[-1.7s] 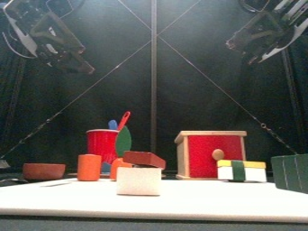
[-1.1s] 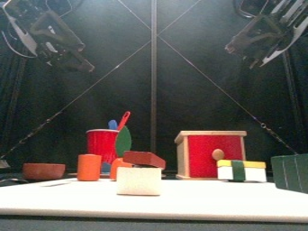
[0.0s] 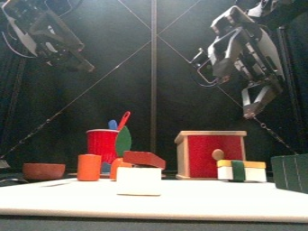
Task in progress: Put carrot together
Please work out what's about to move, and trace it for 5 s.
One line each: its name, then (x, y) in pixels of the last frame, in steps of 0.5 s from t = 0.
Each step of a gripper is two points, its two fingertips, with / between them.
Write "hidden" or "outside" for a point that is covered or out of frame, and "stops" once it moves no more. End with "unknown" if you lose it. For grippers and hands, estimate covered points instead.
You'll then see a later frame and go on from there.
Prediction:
toy carrot top with green leaf: (122, 155) (122, 155) (122, 155) (122, 155) (122, 155) (122, 155) (122, 155) (121, 150) (119, 138) (105, 128) (91, 119)
left gripper: (82, 47)/(92, 69) (78, 53)/(89, 74) (75, 60)/(86, 78) (75, 62)/(85, 79) (77, 60)/(86, 78) (78, 61)/(86, 78) (78, 66)/(85, 82) (78, 71)/(84, 87) (78, 74)/(83, 89) (77, 77)/(82, 91) (76, 80)/(81, 93)
right gripper: (222, 81)/(247, 116) (182, 91)/(206, 119) (143, 101)/(165, 121) (127, 108)/(146, 124) (128, 111)/(141, 126) (125, 120)/(136, 133) (119, 136)/(127, 143) (117, 137)/(121, 139) (114, 129)/(118, 129) (101, 119)/(104, 119) (87, 109)/(90, 108)

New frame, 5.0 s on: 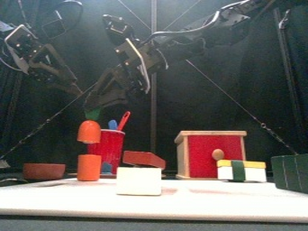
toy carrot top with green leaf: (90, 118) (92, 124) (93, 130) (92, 127) (91, 128) (90, 130) (92, 131) stops
left gripper: (76, 80)/(81, 94) (75, 84)/(79, 97) (75, 89)/(77, 100) (74, 90)/(77, 101) (73, 92)/(76, 103) (73, 94)/(75, 105) (72, 95)/(75, 105) (72, 95)/(74, 106) (71, 98)/(73, 108) (70, 101)/(71, 110) (69, 103)/(70, 111)
right gripper: (86, 109)/(90, 108) (87, 114)/(90, 114) (87, 120)/(90, 119) (85, 118)/(89, 117) (84, 119)/(87, 118) (83, 123)/(86, 122) (84, 125)/(88, 125) (83, 122)/(90, 124) (79, 118)/(92, 122) (77, 116)/(93, 120) (79, 114)/(94, 118)

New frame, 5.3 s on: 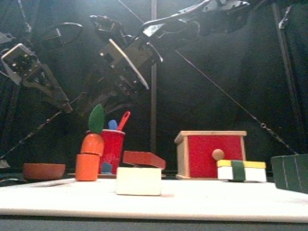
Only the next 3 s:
left gripper: (69, 105)/(70, 111) (70, 93)/(73, 103) (72, 80)/(77, 96) (76, 69)/(82, 88) (89, 61)/(94, 80) (103, 52)/(106, 73) (102, 58)/(105, 77)
right gripper: (80, 113)/(94, 117) (102, 107)/(115, 113) (124, 101)/(135, 108) (147, 96)/(156, 104) (174, 99)/(180, 103) (200, 101)/(203, 103) (191, 93)/(194, 95)

